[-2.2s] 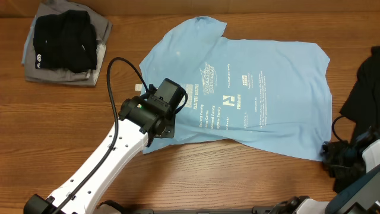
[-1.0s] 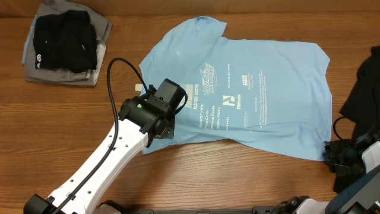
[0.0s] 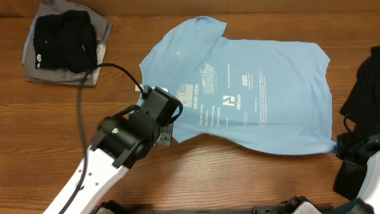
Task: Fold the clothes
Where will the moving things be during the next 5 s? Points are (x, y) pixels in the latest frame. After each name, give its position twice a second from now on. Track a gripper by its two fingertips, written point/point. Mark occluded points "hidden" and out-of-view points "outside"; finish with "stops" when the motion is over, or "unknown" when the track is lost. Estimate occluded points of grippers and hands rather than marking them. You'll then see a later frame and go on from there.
light blue T-shirt: (233, 91) (232, 85) stops
robot's left gripper: (156, 122)/(156, 122) (159, 105)/(159, 105) (154, 91)/(155, 91) (144, 80)/(172, 83) (160, 97)/(186, 99) (175, 114)/(191, 111) (171, 111)/(185, 107) (172, 106)/(183, 102) (173, 108)/(182, 105) (180, 101)/(180, 101) (185, 86)/(185, 86)
robot's right gripper: (338, 144)/(338, 144) (335, 102)/(335, 102) (326, 93)/(326, 93) (320, 85)/(331, 110) (330, 71)/(346, 98) (302, 79)/(320, 103) (302, 82)/(323, 104) stops

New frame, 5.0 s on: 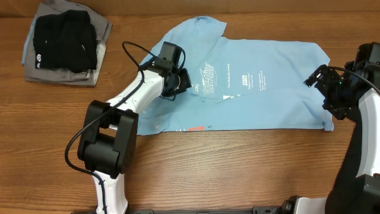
robot's left gripper: (185, 86)/(185, 86) (167, 94)/(190, 87) (155, 94)/(169, 89) (160, 100)/(160, 100) (158, 102)/(158, 102) (154, 94)/(154, 94) (147, 80)/(150, 79) (137, 87)/(140, 86) (155, 121)/(155, 121) (149, 122)/(149, 122) (147, 125)/(147, 125)
robot's right gripper: (304, 83)/(325, 106) (304, 83)/(325, 106) (304, 83)/(325, 105) (304, 83)/(325, 105) (304, 83)/(325, 105) (304, 83)/(326, 105) (305, 84)/(326, 106) (305, 84)/(326, 106) (314, 95)/(314, 95) (306, 108)/(307, 108) (304, 114)/(304, 114)

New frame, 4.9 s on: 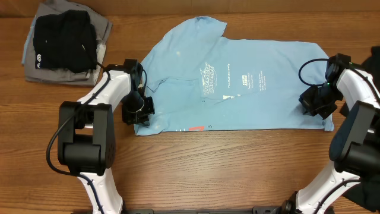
light blue T-shirt: (230, 84) (225, 88) (221, 94) (220, 99) (220, 101) (220, 101) (219, 103) (217, 107) (216, 111) (215, 116) (215, 118)
robot's left gripper: (147, 125)/(147, 125) (138, 134)/(138, 134) (128, 139)/(128, 139) (116, 141)/(116, 141) (121, 137)/(121, 137) (144, 138)/(144, 138) (143, 144)/(144, 144) (142, 161)/(143, 161) (135, 169)/(135, 168) (139, 106)/(139, 106) (148, 70)/(160, 66)
robot's right gripper: (304, 113)/(304, 113) (301, 118)/(302, 119) (297, 128)/(297, 128) (294, 154)/(294, 154) (296, 143)/(297, 145) (294, 131)/(296, 134) (291, 138)/(291, 138) (292, 145)/(292, 145) (298, 155)/(298, 155) (311, 86)/(327, 113) (313, 66)/(332, 90)

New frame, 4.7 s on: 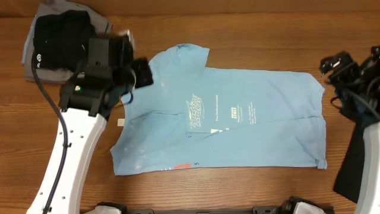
robot's left gripper: (149, 68)/(149, 68) (140, 74)/(168, 65) (140, 73)/(168, 64) (156, 74)/(157, 73) (187, 105)/(187, 105) (198, 108)/(198, 108) (191, 98)/(201, 114) (199, 100)/(209, 125) (217, 108)/(216, 140) (218, 115)/(216, 134) (217, 117)/(216, 132)
robot's right gripper: (321, 61)/(339, 86) (313, 67)/(332, 91) (312, 69)/(331, 93) (311, 71)/(331, 94) (310, 74)/(330, 98) (309, 75)/(330, 98) (309, 75)/(330, 98) (309, 74)/(329, 98) (296, 67)/(318, 88) stops

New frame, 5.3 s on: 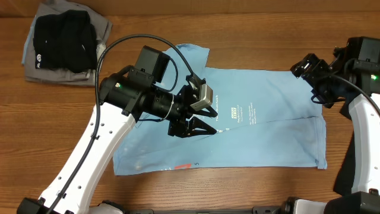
robot's left gripper: (215, 116)/(215, 131) (212, 116)/(212, 131) (210, 117)/(211, 129) (209, 118)/(212, 127) (197, 88)/(198, 88) (181, 58)/(181, 58) (169, 51)/(197, 56) (158, 45)/(185, 49) (164, 38)/(188, 43) (164, 45)/(187, 50) (173, 49)/(178, 49)
robot's right gripper: (290, 70)/(311, 90) (277, 77)/(300, 95) (254, 104)/(280, 116) (256, 93)/(284, 104) (268, 76)/(296, 90) (269, 79)/(295, 94) (269, 81)/(296, 96) (270, 86)/(297, 100) (270, 88)/(298, 102) (270, 88)/(298, 103) (282, 75)/(309, 92)

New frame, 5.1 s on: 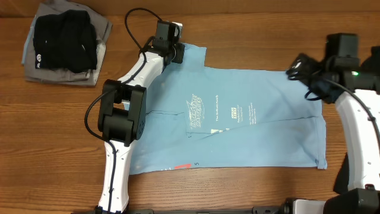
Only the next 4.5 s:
light blue T-shirt: (215, 118) (215, 118) (215, 118) (215, 118) (215, 118) (215, 118) (216, 117) (220, 114) (218, 122) (212, 134)
robot's left gripper: (174, 49)/(178, 50) (176, 50)/(176, 50) (176, 50)/(176, 50) (176, 50)/(176, 50) (176, 50)/(176, 50) (176, 51)/(176, 51) (175, 52)/(175, 52) (168, 40)/(168, 40) (161, 70)/(161, 70) (161, 89)/(161, 89)
robot's right gripper: (292, 69)/(317, 87) (306, 63)/(327, 81) (308, 70)/(331, 84) (308, 77)/(330, 90) (316, 79)/(323, 84) (318, 83)/(318, 83) (321, 81)/(321, 81) (330, 74)/(330, 74) (325, 94)/(325, 94) (322, 121)/(322, 121)

